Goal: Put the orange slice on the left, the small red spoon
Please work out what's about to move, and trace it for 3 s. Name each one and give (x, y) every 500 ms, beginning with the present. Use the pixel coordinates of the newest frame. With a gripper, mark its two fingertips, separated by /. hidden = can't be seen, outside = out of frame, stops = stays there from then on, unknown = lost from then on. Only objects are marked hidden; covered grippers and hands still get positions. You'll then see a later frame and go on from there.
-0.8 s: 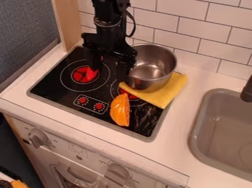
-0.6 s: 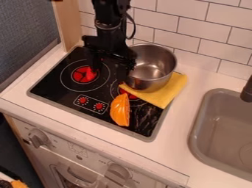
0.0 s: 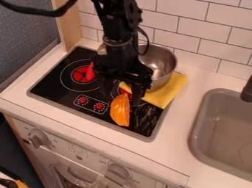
orange slice: (120, 110) (119, 110) (116, 110) (91, 88) (61, 72) (50, 68) (53, 70)
black robot gripper: (105, 95)/(136, 104) (105, 112)/(133, 120) (107, 106)/(129, 115) (83, 80)/(104, 87) (54, 69)/(72, 75) (43, 62)/(61, 70) (46, 55)/(69, 62)

